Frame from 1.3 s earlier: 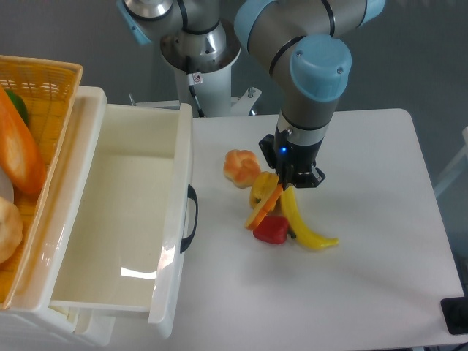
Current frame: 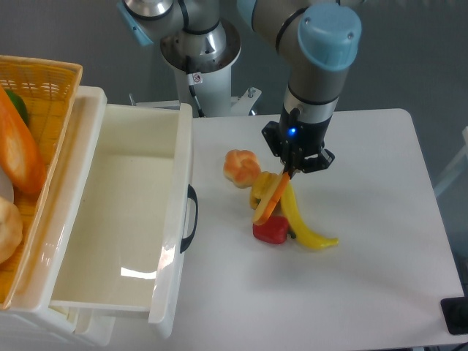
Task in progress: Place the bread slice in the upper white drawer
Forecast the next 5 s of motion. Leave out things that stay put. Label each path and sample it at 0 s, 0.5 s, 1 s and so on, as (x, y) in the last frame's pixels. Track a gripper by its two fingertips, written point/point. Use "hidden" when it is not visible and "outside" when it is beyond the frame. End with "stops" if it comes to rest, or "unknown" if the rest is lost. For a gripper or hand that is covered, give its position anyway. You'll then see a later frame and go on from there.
bread slice: (271, 198) (268, 189) (264, 180) (229, 172) (184, 164) (140, 157) (125, 180) (122, 194) stops
gripper: (291, 173)/(291, 173) (285, 162)/(285, 162) (281, 151)/(281, 151) (247, 138)/(247, 138) (182, 123)/(182, 123) (151, 124)/(146, 122) (163, 135)/(126, 119) (167, 139)/(127, 123) (244, 145)/(197, 136) (284, 174)/(235, 166) (308, 192)/(264, 174)

